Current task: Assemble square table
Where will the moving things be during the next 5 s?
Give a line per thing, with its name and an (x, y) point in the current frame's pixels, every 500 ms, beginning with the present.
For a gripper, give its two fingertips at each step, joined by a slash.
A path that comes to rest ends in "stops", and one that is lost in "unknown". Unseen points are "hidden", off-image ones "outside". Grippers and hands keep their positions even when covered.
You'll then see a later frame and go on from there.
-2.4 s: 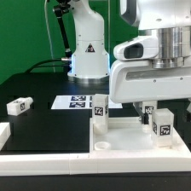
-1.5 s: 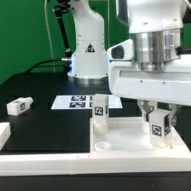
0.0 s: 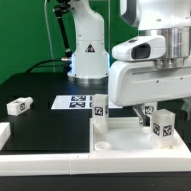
gripper: (149, 125)/(180, 120) (152, 125)/(171, 122) (154, 123)/(170, 123) (156, 121)/(166, 126) (156, 121)/(166, 128) (154, 120)/(187, 125) (148, 123)/(183, 121) (145, 126)/(177, 121) (154, 124)/(169, 123) (156, 123)/(170, 126) (159, 121)/(169, 127)

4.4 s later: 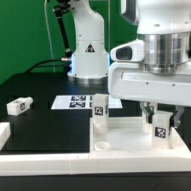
gripper: (155, 123)/(170, 125) (159, 121)/(170, 127) (163, 121)/(166, 128) (164, 121)/(162, 127) (164, 118)/(161, 131) (150, 91)/(152, 99) (148, 91)/(150, 99) (105, 76)/(112, 79) (83, 75)/(102, 75) (49, 86)/(73, 85) (8, 95)/(32, 98)

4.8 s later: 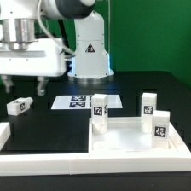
white table leg: (20, 106) (20, 106) (20, 106) (20, 106) (20, 106) (20, 106) (20, 106) (20, 106) (20, 106) (20, 104) (22, 75)
gripper: (15, 93)/(38, 95) (9, 96)/(32, 99) (5, 100)/(25, 102) (7, 100)/(25, 100) (2, 102)/(19, 102) (9, 102)/(24, 102) (11, 103)/(26, 104) (16, 104)/(27, 105) (18, 104)/(25, 105) (18, 100)/(25, 100) (19, 74)/(28, 73)

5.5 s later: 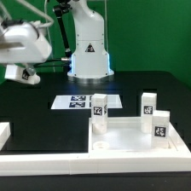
white table leg: (22, 75) (28, 73) (69, 86) (92, 96) (100, 108) (106, 111) (107, 111) (103, 116) (102, 121) (101, 126) (101, 127)
gripper: (22, 73)/(32, 73) (26, 73)/(37, 74) (62, 85)/(74, 87) (94, 94)/(107, 95) (95, 112)/(108, 116) (99, 111)/(113, 114) (108, 112)/(122, 113) (97, 114)/(111, 116) (98, 122)/(112, 125) (97, 126)/(111, 129) (94, 125)/(111, 128)

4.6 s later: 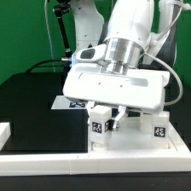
gripper: (97, 126)/(111, 129) (91, 124)/(114, 129) (87, 123)/(119, 129) (81, 114)/(114, 121) (74, 106)/(109, 109) (75, 107)/(109, 112) (83, 113)/(116, 117) (87, 117)/(119, 121) (95, 118)/(106, 121) (88, 118)/(91, 123) (101, 117)/(96, 121)

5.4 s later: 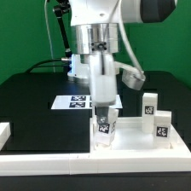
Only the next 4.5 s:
white table leg: (106, 128) (106, 128) (105, 128) (104, 127) (103, 128) (101, 129) stops
gripper: (98, 114)/(104, 123) (92, 115)/(109, 123) (88, 115)/(116, 121) (97, 117)/(107, 120) (93, 118)/(95, 123) (98, 118)/(92, 122) (98, 117)/(108, 124) (82, 120)/(111, 124) (91, 121)/(103, 123) (92, 119)/(94, 124)

